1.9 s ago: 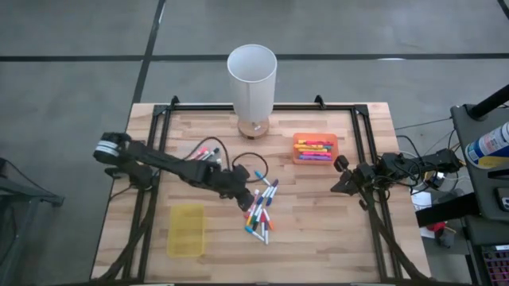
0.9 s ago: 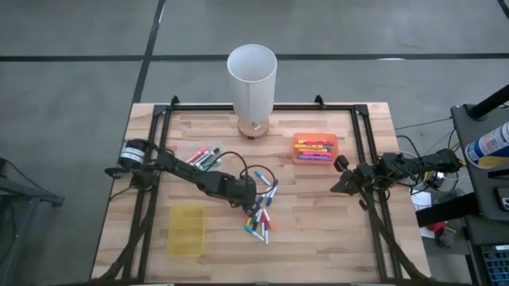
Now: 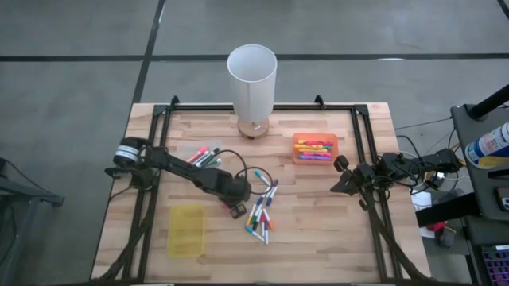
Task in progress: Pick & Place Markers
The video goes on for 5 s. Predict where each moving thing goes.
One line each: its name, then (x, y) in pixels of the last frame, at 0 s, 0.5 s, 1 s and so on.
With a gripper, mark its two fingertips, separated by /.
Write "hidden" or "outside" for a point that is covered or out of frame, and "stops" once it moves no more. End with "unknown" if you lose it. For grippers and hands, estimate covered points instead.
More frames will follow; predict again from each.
pink-capped marker: (231, 198) hidden hidden (195, 156) (196, 157) stops
robot's left gripper: (235, 200)/(236, 202) (227, 194)/(228, 197) (214, 163)/(216, 166) (203, 150)/(205, 152) (197, 153)/(200, 157) (201, 152)/(207, 157) (241, 160)/(245, 165) (255, 170)/(255, 178) (261, 173)/(261, 180) (268, 173)/(267, 180) (266, 173)/(264, 179)

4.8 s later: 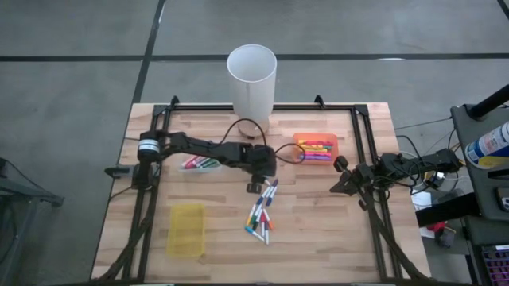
light-blue-capped marker: (262, 178) (262, 178) (261, 177) (257, 179) (236, 188) (215, 196) (200, 213) (198, 221) (188, 222) hidden hidden
robot's left gripper: (268, 172)/(267, 179) (265, 174)/(263, 181) (261, 177)/(260, 184) (254, 181)/(254, 183) (238, 187)/(238, 188) (212, 199)/(212, 200) (198, 215)/(198, 216) (197, 222)/(197, 224) (186, 224)/(187, 225) (186, 223)/(188, 227) (200, 221)/(202, 225)

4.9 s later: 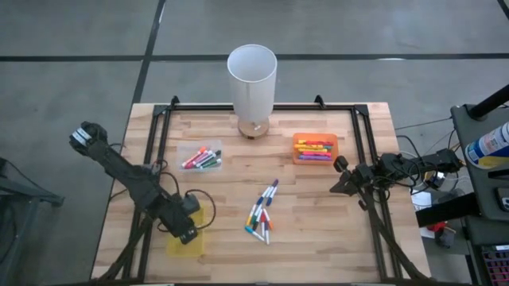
dark-blue-capped marker: (263, 195) (263, 195) (263, 195) (263, 195) hidden hidden hidden hidden (213, 204) (195, 221) (182, 231)
robot's left gripper: (193, 223)/(195, 228) (236, 207)/(237, 211) (252, 184)/(255, 187) (262, 188)/(265, 192) (260, 194)/(262, 198) (257, 193)/(260, 198) (250, 196)/(250, 197) (232, 191)/(232, 193) (210, 205)/(211, 207) (196, 221)/(197, 222) (179, 233)/(180, 235)

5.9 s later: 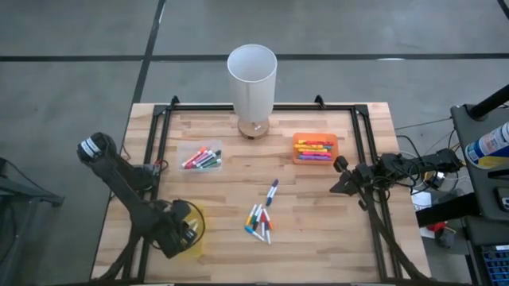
purple-capped marker: (271, 189) (271, 189) (271, 189) (271, 189) (271, 189) hidden hidden hidden (208, 195) (203, 201) (195, 213)
robot's left gripper: (181, 223)/(186, 226) (223, 197)/(227, 201) (262, 166)/(266, 168) (276, 171)/(280, 172) (277, 182)/(281, 184) (271, 185)/(276, 188) (262, 186)/(266, 189) (259, 191)/(260, 192) (221, 192)/(222, 193) (192, 207)/(193, 208) (190, 224)/(191, 225)

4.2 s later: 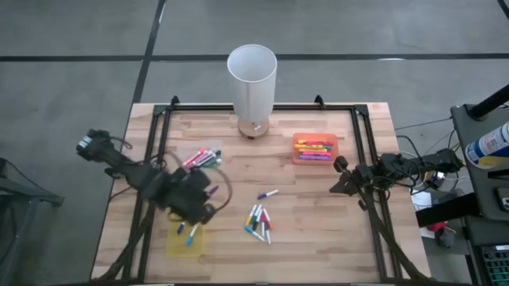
purple-capped marker: (208, 195) (200, 206) (192, 217) (189, 222) stops
dark-blue-capped marker: (268, 195) (268, 195) (268, 195) (268, 195) (268, 195) (268, 195) (268, 195) (268, 195) (269, 196) (265, 197) (247, 198)
robot's left gripper: (208, 195)/(209, 196) (187, 217)/(189, 218) (187, 222)/(188, 223) (188, 220)/(191, 222) (193, 223)/(197, 226) (236, 206)/(237, 212) (264, 184)/(265, 189) (265, 192)/(266, 197) (266, 194)/(267, 199) (264, 199)/(264, 200) (245, 198)/(246, 199)

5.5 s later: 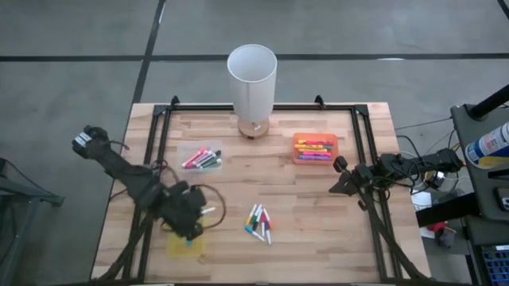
dark-blue-capped marker: (204, 212) (184, 230) (186, 229) (186, 230) (186, 230) (186, 230) (186, 230) (186, 230) hidden hidden (186, 230)
robot's left gripper: (202, 212)/(202, 214) (182, 229)/(183, 231) (186, 233)/(187, 234) (188, 227)/(191, 231) (187, 232)/(190, 236) (189, 235)/(192, 239) (189, 236)/(192, 240) (189, 238)/(193, 242) (206, 226)/(209, 230) (220, 214)/(223, 219) (238, 203)/(241, 207)

